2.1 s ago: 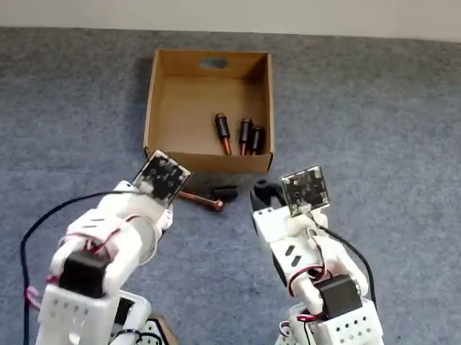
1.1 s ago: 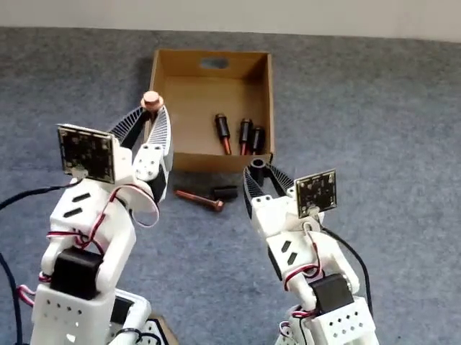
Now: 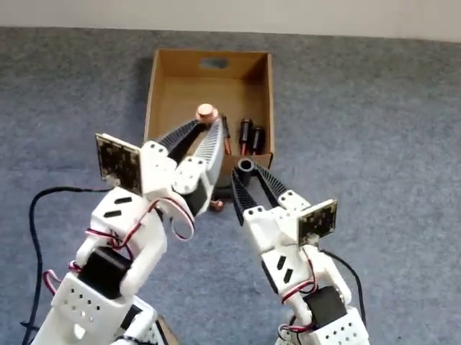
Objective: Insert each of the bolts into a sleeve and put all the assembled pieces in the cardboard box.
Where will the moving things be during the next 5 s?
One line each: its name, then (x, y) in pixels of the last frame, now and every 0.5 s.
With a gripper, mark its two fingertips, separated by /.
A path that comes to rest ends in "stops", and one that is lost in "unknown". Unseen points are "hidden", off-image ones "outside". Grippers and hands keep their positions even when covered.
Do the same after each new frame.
copper bolt: (207, 129) (223, 133) (230, 127) (238, 133) (246, 139) (245, 141) (243, 142) (242, 146) (245, 155) (246, 164) (245, 173)
left gripper: (200, 121)/(218, 120) (215, 124)/(234, 124) (225, 116)/(243, 117) (232, 123)/(250, 124) (240, 130)/(258, 130) (239, 131)/(257, 132) (236, 131)/(255, 133) (235, 135)/(253, 137) (237, 145)/(255, 148) (238, 154)/(256, 158) (232, 159)/(253, 165)

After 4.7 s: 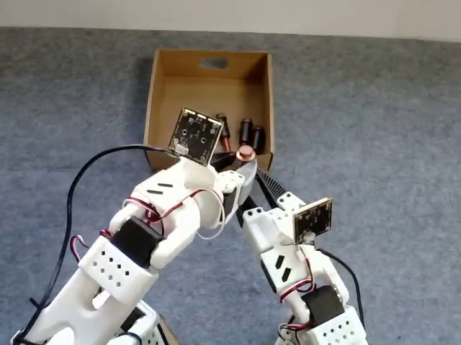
copper bolt: (245, 167) (245, 176) (246, 174) (248, 154) (228, 103) (210, 100) (198, 127) hidden hidden hidden hidden
black sleeve: hidden (245, 176) (246, 174) (248, 154) (227, 100) (209, 96) hidden hidden hidden hidden hidden
left gripper: (237, 156)/(255, 161) (229, 160)/(251, 167) (173, 163)/(183, 164) (121, 213)/(129, 213) (127, 233)/(135, 234) (127, 233)/(135, 234) (114, 234)/(122, 234) stops
right gripper: (235, 172)/(254, 169) (235, 172)/(254, 169) (236, 171)/(256, 167) (237, 152)/(260, 148) (218, 103)/(236, 98) (202, 99)/(218, 96) (192, 132)/(208, 128) (210, 132)/(226, 131) (209, 132)/(227, 130) (208, 131)/(229, 130) (213, 138)/(234, 136)

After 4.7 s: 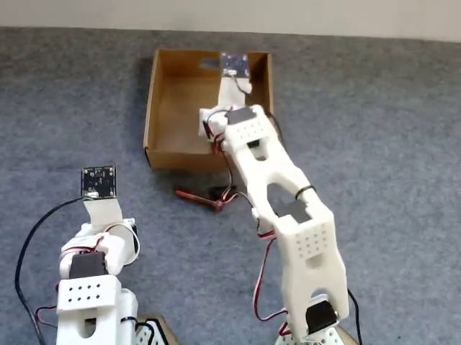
right gripper: (207, 131)/(229, 129) (216, 142)/(237, 140) (225, 154)/(245, 152) (221, 204)/(241, 198) (212, 201)/(237, 195) (214, 199)/(243, 193) (237, 220)/(261, 211) (260, 242)/(279, 229) (276, 249)/(295, 237) (278, 240)/(298, 237) (276, 237)/(298, 239)

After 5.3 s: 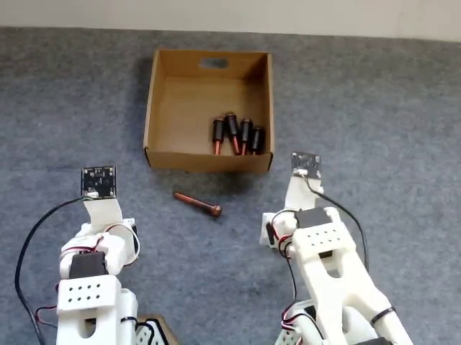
black sleeve: hidden hidden hidden hidden (282, 244) (283, 245) (283, 246) hidden hidden (284, 254) (277, 214)
right gripper: (274, 237)/(296, 239) (271, 232)/(293, 234) (272, 235)/(291, 227) (275, 243)/(293, 232) (272, 234)/(295, 233) (276, 238)/(298, 241) (276, 243)/(296, 241) (276, 255)/(295, 251) (276, 256)/(293, 251) (275, 254)/(292, 249) (267, 214)/(285, 209)

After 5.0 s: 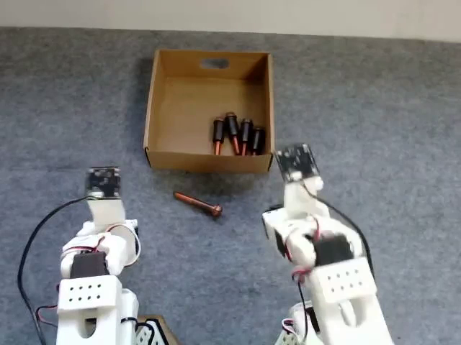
black sleeve: (277, 214) (282, 212) (294, 211) (306, 210) (306, 210) (306, 210) (306, 210) (306, 210) (306, 211) (306, 212) (297, 213)
left gripper: (115, 234)/(124, 234) (131, 217)/(140, 222) (161, 199)/(166, 212) (193, 191)/(194, 209) (199, 196)/(199, 209) (200, 202)/(199, 212) (178, 213)/(181, 221) (165, 221)/(169, 229) (162, 225)/(167, 233) (159, 230)/(166, 238) (159, 219)/(167, 227)
right gripper: (267, 214)/(285, 209) (272, 211)/(292, 210) (284, 209)/(303, 210) (296, 207)/(316, 210) (296, 207)/(316, 210) (296, 207)/(316, 210) (296, 207)/(316, 210) (296, 207)/(315, 210) (296, 208)/(315, 211) (295, 209)/(315, 212) (287, 211)/(307, 212)

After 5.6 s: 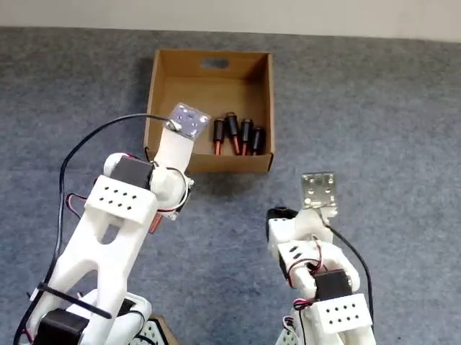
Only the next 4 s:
copper bolt: (162, 211) (184, 177) (206, 144) (232, 140) (247, 140) (256, 140) (265, 139) (266, 136) (269, 134)
black sleeve: (281, 216) (269, 198) (266, 174) (268, 165) (267, 166) (267, 167) (268, 168) (268, 168) hidden
left gripper: (161, 196)/(171, 201) (182, 163)/(197, 168) (201, 136)/(217, 141) (226, 135)/(243, 143) (240, 133)/(257, 142) (249, 133)/(265, 141) (258, 132)/(273, 141) (259, 128)/(275, 136) (265, 125)/(280, 131)
right gripper: (270, 213)/(290, 213) (258, 196)/(279, 194) (255, 169)/(276, 167) (257, 159)/(278, 159) stops

